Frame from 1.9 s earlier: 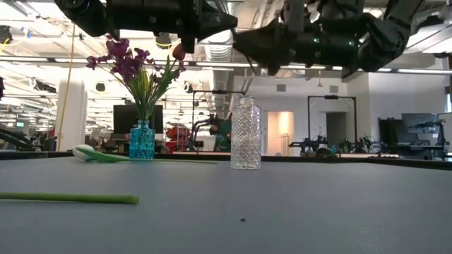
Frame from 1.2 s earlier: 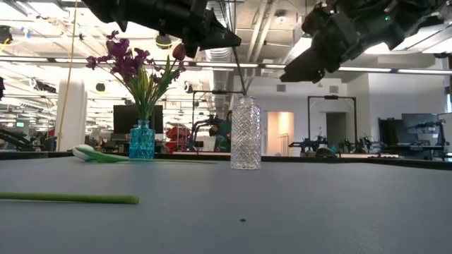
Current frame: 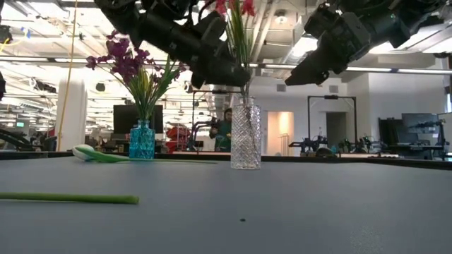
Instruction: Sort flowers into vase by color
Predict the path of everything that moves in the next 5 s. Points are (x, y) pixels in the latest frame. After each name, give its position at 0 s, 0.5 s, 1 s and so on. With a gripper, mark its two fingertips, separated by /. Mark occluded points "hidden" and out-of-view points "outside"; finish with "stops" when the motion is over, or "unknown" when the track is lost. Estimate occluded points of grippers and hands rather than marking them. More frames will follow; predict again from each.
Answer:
red flower bunch: (241, 49) (241, 49) (239, 48) (231, 48) (226, 50) (223, 54) stops
red flower bunch: hidden hidden hidden hidden hidden hidden hidden (427, 102) (404, 57) (335, 48) (307, 45)
robot's left gripper: (245, 84)/(249, 79) (220, 77)/(222, 71) (202, 44)/(202, 35) (169, 20)/(168, 8) (154, 39)/(152, 31) (158, 54)/(155, 48) (167, 55)/(164, 49) (167, 55)/(164, 49) (171, 54)/(168, 48) (179, 41)/(171, 31) (180, 46)/(173, 36)
robot's right gripper: (293, 74)/(287, 84) (295, 76)/(288, 86) (296, 77)/(289, 87) (326, 81)/(313, 91) (428, 98)/(387, 106) outside outside outside (433, 68)/(431, 68) (332, 2)/(331, 2) (306, 22)/(305, 23)

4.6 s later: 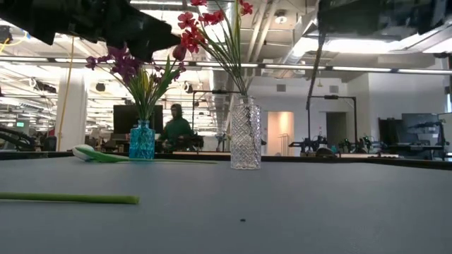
red flower bunch: (223, 54) (223, 54) (223, 54) (223, 54) (223, 54) (223, 54) (224, 53) (231, 50) (236, 48) (233, 48) (233, 49)
red flower bunch: (320, 48) (304, 44) (288, 39) (276, 39) (274, 38) (272, 40) (264, 44) (261, 47) (257, 49) (251, 49) (256, 49)
robot's left gripper: (180, 39)/(172, 29) (180, 46)/(173, 36) (179, 50)/(172, 42) (181, 52)/(174, 44) (181, 56)/(174, 48) (180, 57)/(174, 49) (180, 57)/(174, 49) (180, 61)/(174, 54) (180, 61)/(174, 53) (179, 66)/(173, 57) (174, 83)/(169, 78)
robot's right gripper: (322, 15)/(322, 15) (302, 19)/(301, 19) (279, 26)/(279, 27) (273, 34)/(273, 35) (272, 31)/(272, 32) (271, 35)/(271, 35) (258, 47)/(258, 47) (256, 62)/(256, 63) (249, 79)/(249, 80) (247, 75)/(247, 80) (273, 71)/(270, 80)

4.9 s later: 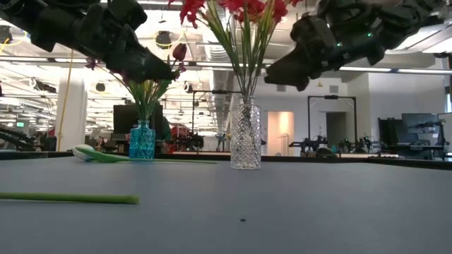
white tulip: (117, 157) (117, 157) (111, 158) (106, 158) (100, 158) (91, 116) (55, 104) (69, 136) (153, 167) (193, 173) (207, 173)
robot's left gripper: (176, 76)/(170, 70) (175, 129)/(177, 131) (178, 159)/(181, 163) (169, 169)/(172, 171) (170, 166)/(170, 166) (174, 95)/(174, 95) (118, 90)/(117, 90) (117, 120)/(117, 120) (248, 188)/(247, 188) (304, 197)/(304, 197) (307, 192)/(307, 192)
robot's right gripper: (267, 72)/(265, 81) (293, 68)/(289, 78) (299, 73)/(293, 83) (300, 74)/(294, 84) (302, 74)/(296, 84) (301, 73)/(295, 83) (308, 59)/(295, 72) (325, 96)/(311, 115) (374, 107)/(362, 130) (371, 176)/(359, 185) (366, 213)/(359, 209)

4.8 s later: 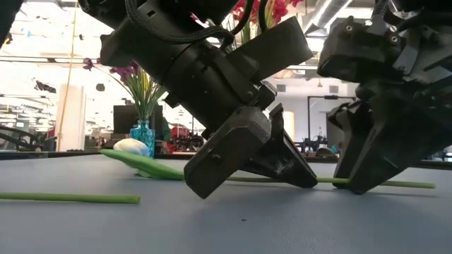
red flower bunch: (232, 49) (232, 49) (232, 49) (232, 49) (232, 49) (232, 49) (232, 49) (232, 49) (232, 49) (233, 49) (243, 52)
white tulip: (199, 173) (218, 172) (237, 176) (212, 113) (297, 14) (258, 20) (247, 22) (237, 25) (237, 37) stops
robot's left gripper: (305, 193)/(305, 193) (308, 175)/(309, 179) (254, 80)/(253, 80) (182, 29)/(175, 16) outside outside outside (232, 14)/(232, 14) (243, 22)/(243, 22) stops
robot's right gripper: (364, 213)/(348, 207) (381, 186)/(380, 186) (428, 190)/(423, 190) (420, 135)/(419, 135) outside outside outside/(241, 2) (294, 48)/(285, 64) (322, 88)/(318, 92) (322, 100)/(319, 102) (324, 102)/(320, 104)

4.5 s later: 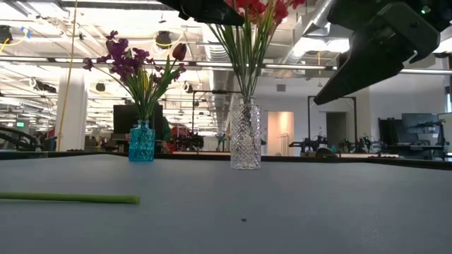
red flower bunch: (233, 49) (243, 52) (253, 54) (260, 56) (251, 53) (243, 50) (242, 49) (246, 49) stops
red flower bunch: (257, 49) (262, 51) (266, 52) (268, 53) (258, 53) (248, 51) (250, 51) (259, 51) (261, 50) (261, 50) (265, 50)
white tulip: (238, 37) (236, 39) (233, 42) (232, 44) (234, 43) (233, 41) (233, 42) (235, 45) (235, 48) (237, 50) (241, 50)
robot's left gripper: (243, 21)/(243, 21) (242, 22)/(242, 22) (241, 40)/(241, 40) (238, 57)/(238, 57) (240, 47)/(240, 47) (238, 41)/(238, 41) (237, 45)/(237, 45) (238, 46)/(238, 46) (235, 57)/(235, 57) (240, 76)/(240, 76) (243, 87)/(243, 87)

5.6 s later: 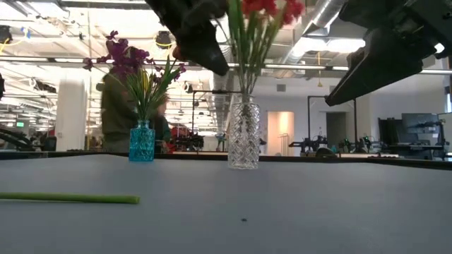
white tulip: (68, 198) (68, 198) (68, 198) (68, 198) (69, 197) (70, 197) (82, 154) (97, 100) (110, 67) (117, 66) (117, 66)
robot's left gripper: (225, 75)/(228, 72) (178, 57)/(178, 52) (112, 30)/(103, 16) outside outside outside (33, 151)/(33, 151) (209, 71)/(209, 71) (223, 78)/(223, 78) (225, 75)/(225, 75) (220, 76)/(220, 76)
robot's right gripper: (337, 101)/(331, 103) (338, 101)/(332, 103) (332, 91)/(326, 97) (336, 75)/(327, 89) (362, 54)/(345, 76) (382, 31)/(363, 56) outside outside (335, 40)/(312, 29) (271, 83)/(261, 66) (266, 86)/(261, 78)

